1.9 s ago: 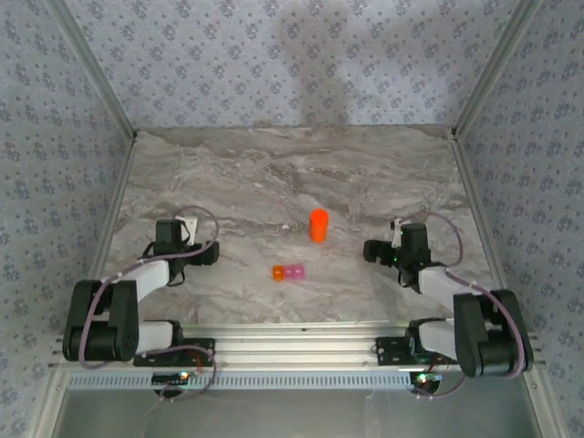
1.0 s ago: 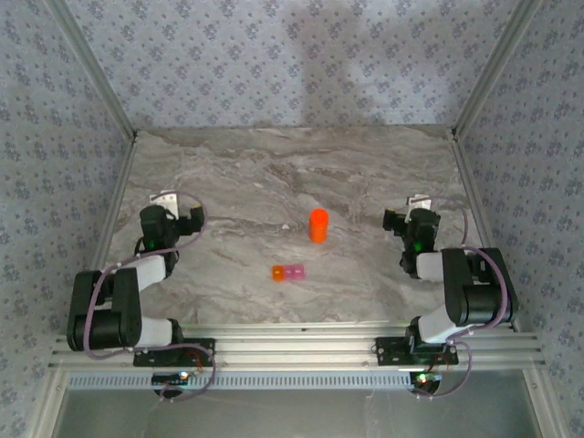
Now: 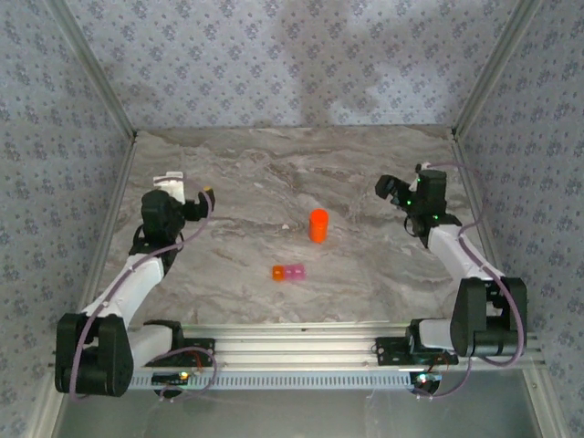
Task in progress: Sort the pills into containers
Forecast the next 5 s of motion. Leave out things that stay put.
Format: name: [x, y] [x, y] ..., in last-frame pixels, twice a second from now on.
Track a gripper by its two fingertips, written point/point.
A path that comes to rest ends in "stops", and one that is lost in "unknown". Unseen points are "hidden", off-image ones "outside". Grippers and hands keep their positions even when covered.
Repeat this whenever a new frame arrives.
pink and orange pill organizer: [288, 272] [288, 272] [288, 272] [288, 272] [288, 272] [289, 275] [290, 275] [290, 274] [289, 260] [277, 230] [270, 226]
robot's left gripper: [174, 189]/[206, 189] [190, 196]/[221, 194] [200, 213]/[230, 208] [196, 226]/[226, 218] [192, 232]/[222, 223] [192, 234]/[221, 224] [192, 234]/[221, 224] [192, 234]/[221, 225] [204, 234]/[231, 224] [228, 222]/[246, 210] [243, 217]/[258, 205]
robot's right gripper: [383, 182]/[410, 195] [339, 200]/[366, 203] [306, 230]/[332, 221] [285, 263]/[308, 249] [277, 268]/[298, 255] [277, 278]/[295, 266] [281, 288]/[298, 273] [287, 288]/[300, 275] [290, 274]/[299, 267] [277, 237]/[286, 233] [266, 237]/[274, 233]

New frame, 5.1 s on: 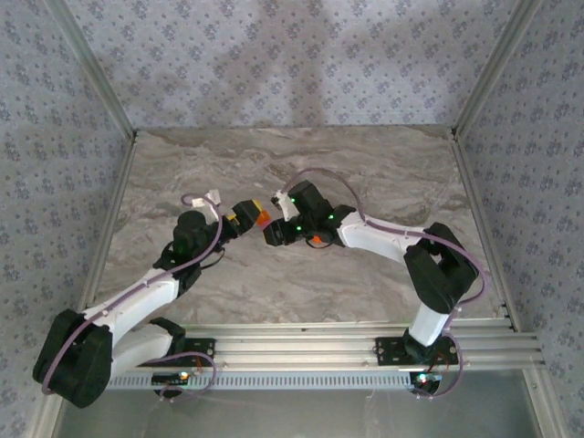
pink and orange pill organizer: [269, 226] [266, 224] [265, 223] hidden [272, 230] [274, 251] [272, 263] [274, 260] [276, 255] stops
robot's left gripper: [244, 216]/[259, 204] [250, 215]/[264, 203] [253, 214]/[267, 203] [257, 212]/[272, 201] [263, 210]/[277, 199] [219, 212]/[236, 196] [211, 225]/[232, 209] [214, 228]/[236, 213] [214, 232]/[237, 219] [213, 238]/[239, 227] [221, 242]/[249, 236]
robot's right gripper: [265, 236]/[273, 233] [262, 233]/[271, 230] [261, 232]/[270, 229] [262, 231]/[271, 228] [262, 233]/[271, 230] [274, 260]/[282, 255] [275, 275]/[284, 263] [286, 265]/[297, 252] [287, 250]/[300, 241] [283, 244]/[296, 236] [281, 245]/[293, 237]

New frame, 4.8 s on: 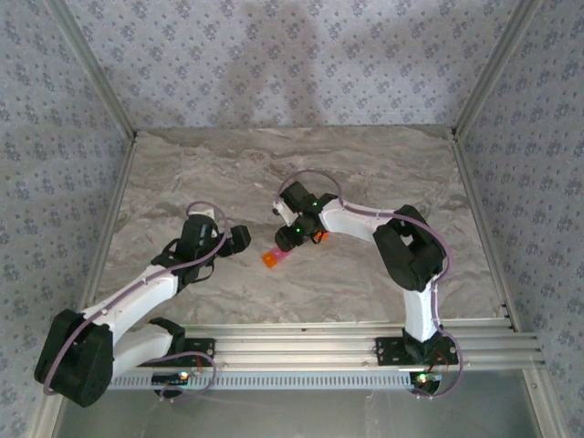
robot's left gripper: [218, 241]/[245, 233] [224, 244]/[253, 242] [235, 251]/[265, 259] [240, 252]/[268, 266] [236, 248]/[266, 260] [229, 243]/[259, 253] [224, 241]/[254, 247] [228, 225]/[259, 227] [216, 240]/[246, 236] [229, 246]/[257, 243] [234, 246]/[262, 244]
robot's right gripper: [282, 245]/[295, 237] [280, 245]/[292, 237] [279, 245]/[291, 237] [278, 245]/[290, 237] [277, 245]/[290, 238] [277, 245]/[289, 238] [277, 245]/[288, 238] [276, 245]/[290, 238] [293, 205]/[313, 199] [310, 213]/[334, 206] [313, 219]/[326, 214]

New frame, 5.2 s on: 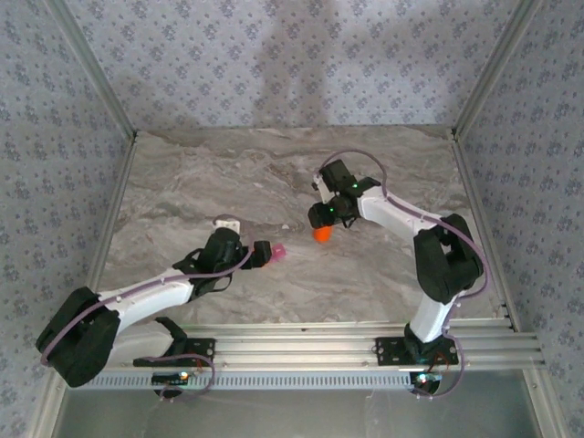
pink and orange pill organizer: [271, 254] [271, 254] [271, 254] [285, 252] hidden hidden [294, 253] [294, 252] [297, 251] hidden [306, 243]
orange pill bottle: [323, 226] [346, 211] [352, 217] [355, 220] [356, 220] [356, 220] [356, 222] [355, 221] [354, 223] [354, 221] [351, 211]
robot's left gripper: [238, 248]/[266, 246] [248, 257]/[276, 255] [257, 253]/[285, 252] [281, 243]/[309, 243] [274, 244]/[303, 244] [269, 255]/[299, 253] [271, 265]/[301, 264] [279, 265]/[309, 264] [283, 257]/[313, 256] [292, 245]/[321, 244] [277, 237]/[307, 238]
robot's right gripper: [316, 220]/[329, 216] [340, 203]/[355, 202] [346, 210]/[361, 209] [352, 212]/[367, 213] [351, 213]/[366, 213] [351, 211]/[366, 212] [352, 214]/[366, 214] [351, 213]/[366, 214] [351, 214]/[365, 214] [351, 215]/[366, 216] [350, 211]/[365, 212]

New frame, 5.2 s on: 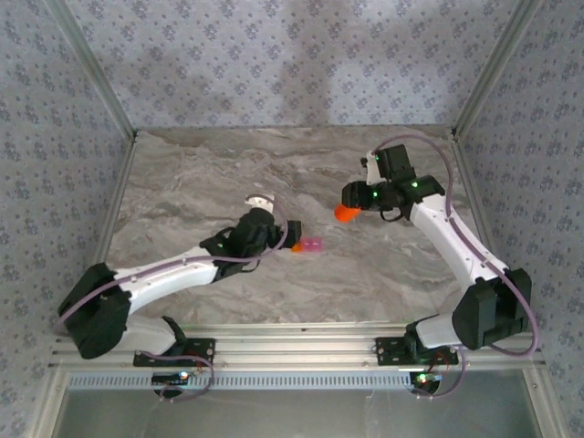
orange pill bottle: [349, 207] [329, 199] [308, 200] [299, 195] [290, 196] [283, 201] [283, 203] [283, 204] [282, 203] [282, 197] [285, 195]
robot's left gripper: [264, 221]/[295, 223] [238, 218]/[270, 229] [247, 216]/[275, 235] [266, 211]/[291, 233] [267, 194]/[290, 215] [273, 191]/[292, 210] [278, 194]/[294, 211] [280, 197]/[295, 212] stops
robot's right gripper: [345, 198]/[360, 199] [316, 190]/[331, 189] [301, 191]/[316, 189] [291, 182]/[305, 181] [279, 186]/[293, 184] [277, 191]/[291, 189] [276, 197]/[289, 195] [276, 196]/[289, 194] [275, 196]/[288, 194] [300, 183]/[317, 186] [301, 173]/[322, 176]

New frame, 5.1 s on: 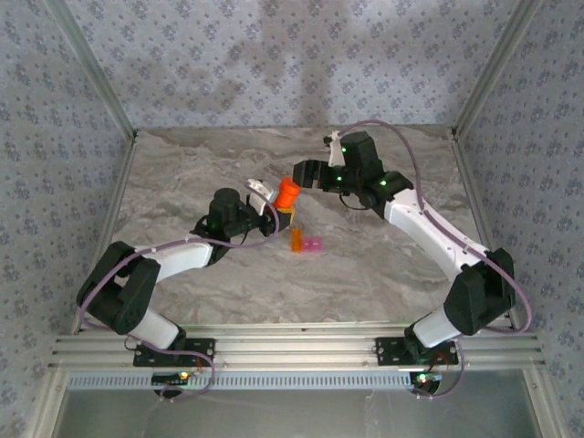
robot's right gripper: [295, 173]/[316, 176] [287, 178]/[306, 181] [281, 180]/[296, 183] [283, 180]/[291, 179] [300, 165]/[314, 167] [285, 173]/[303, 179] [279, 178]/[294, 182] [283, 180]/[291, 180] [296, 164]/[311, 168] [286, 172]/[305, 180] [283, 179]/[299, 186]

